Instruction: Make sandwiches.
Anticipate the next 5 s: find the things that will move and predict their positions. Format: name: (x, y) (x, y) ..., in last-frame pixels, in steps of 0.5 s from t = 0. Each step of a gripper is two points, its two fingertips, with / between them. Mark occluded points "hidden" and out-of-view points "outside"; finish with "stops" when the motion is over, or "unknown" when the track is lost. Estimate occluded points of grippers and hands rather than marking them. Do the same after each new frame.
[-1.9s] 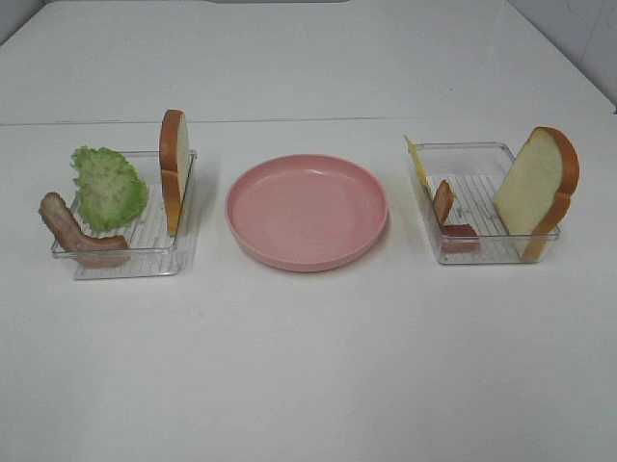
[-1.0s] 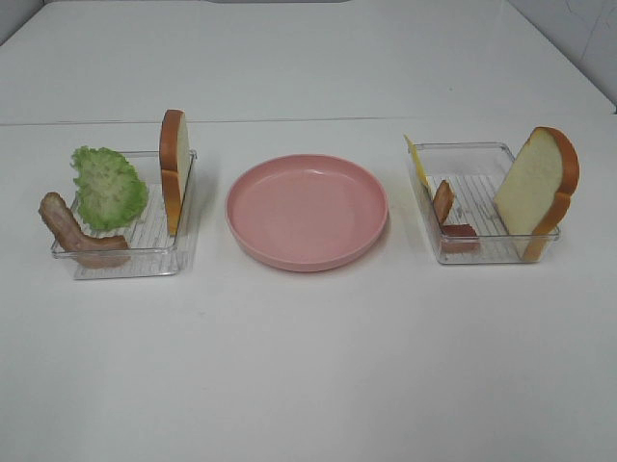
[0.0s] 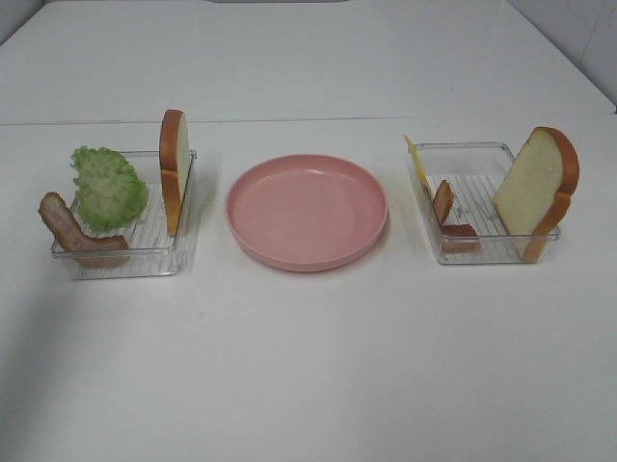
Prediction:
white bread slice: (174, 171) (174, 171) (174, 171) (174, 171) (174, 171) (174, 171) (174, 171) (174, 171) (168, 166) (167, 124) (246, 130)
left black gripper: outside outside (0, 75)/(52, 75) (47, 101)/(109, 106) (94, 127)/(166, 137) (133, 148)/(209, 161) (145, 149)/(196, 158) (151, 149)/(187, 156) (149, 141)/(177, 149) (144, 92)/(170, 102) (213, 101)/(242, 107)

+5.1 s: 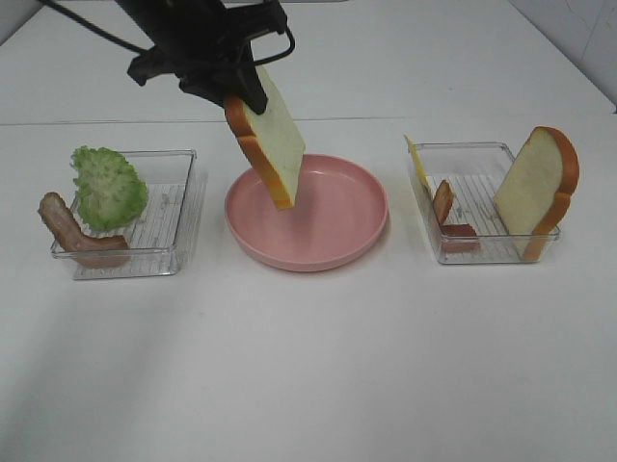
white bread slice: (265, 137) (305, 156) (308, 174) (312, 191) (310, 207) (305, 214) stops
green lettuce leaf: (109, 189) (109, 189) (109, 189) (109, 189) (109, 189) (109, 189) (109, 189) (109, 189) (109, 189) (108, 189) (104, 172)
left black gripper: (230, 109)/(260, 114) (273, 136)/(299, 135) (272, 161)/(311, 154) (271, 186)/(323, 173) (239, 190)/(303, 180) (146, 143)/(223, 143) (68, 113)/(150, 113) (37, 151)/(113, 151) (39, 176)/(97, 177) (58, 180)/(87, 181) (74, 162)/(81, 164)

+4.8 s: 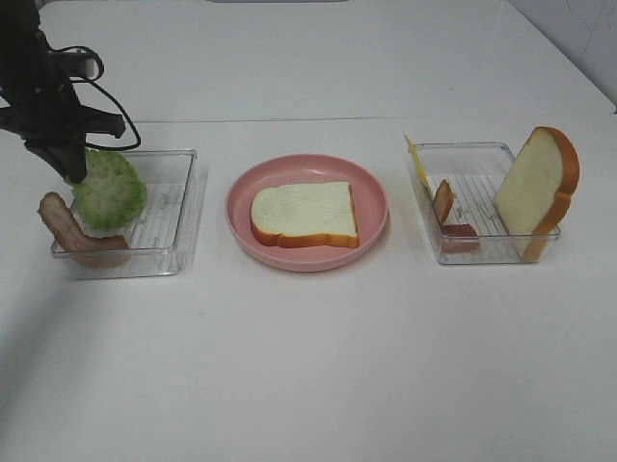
green lettuce leaf: (107, 189) (100, 146) (181, 86) (261, 124) (329, 160) (343, 185) (326, 193) (315, 201) (308, 203) (305, 207) (305, 207)
left black gripper: (73, 181)/(80, 183) (76, 135)/(83, 137) (156, 76)/(162, 77) (239, 115)/(245, 114) (310, 152)/(317, 150) (327, 178)/(334, 175) (306, 183)/(313, 181) (288, 196)/(295, 194) (271, 191)/(294, 192) (187, 170)/(250, 176) (83, 150)/(157, 154)

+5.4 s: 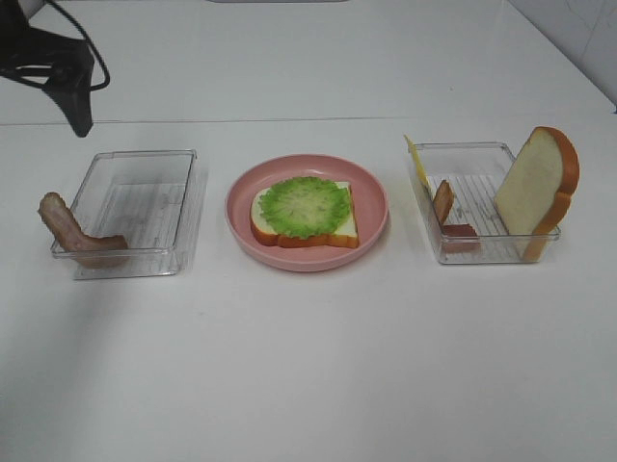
bacon strip: (78, 237) (78, 237) (78, 237) (78, 237) (80, 217) (106, 167) (231, 142) (322, 143) (334, 174) (312, 186) (302, 188)
left black gripper: (0, 133)/(83, 137) (1, 200)/(81, 200) (10, 224)/(93, 223) (35, 224)/(76, 223) (59, 203)/(66, 203) (96, 150)/(103, 149) (215, 125)/(222, 123) (309, 127)/(315, 124) (330, 157)/(337, 155) (304, 167)/(310, 166) (287, 173)/(298, 173)

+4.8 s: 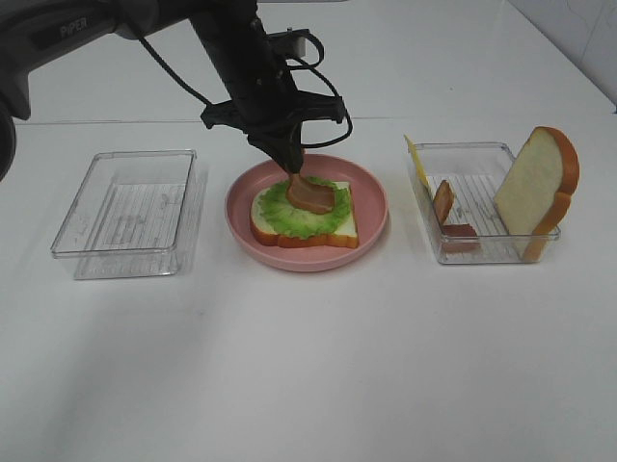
bacon strip: (304, 188) (299, 190) (285, 191) stops
left black gripper: (292, 173)/(298, 172) (279, 173)/(299, 173) (226, 133)/(310, 136) (139, 131)/(192, 133) (52, 128)/(73, 131) outside outside outside outside outside outside

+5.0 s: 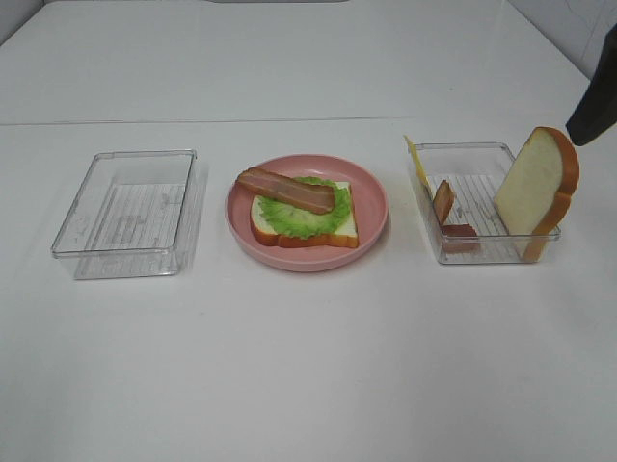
bacon strip: (452, 219) (452, 219) (452, 219) (452, 219) (452, 219) (452, 219) (452, 219) (438, 203) (363, 122) (304, 131) (248, 154)
right black gripper: (574, 143)/(615, 154) (494, 160)/(553, 169) (415, 176)/(489, 185) (398, 191)/(468, 200) (405, 200)/(456, 207) (419, 204)/(450, 207) (428, 205)/(448, 207) (427, 184)/(433, 186) (373, 87)/(378, 92) (311, 95)/(316, 100) (248, 119)/(253, 124)

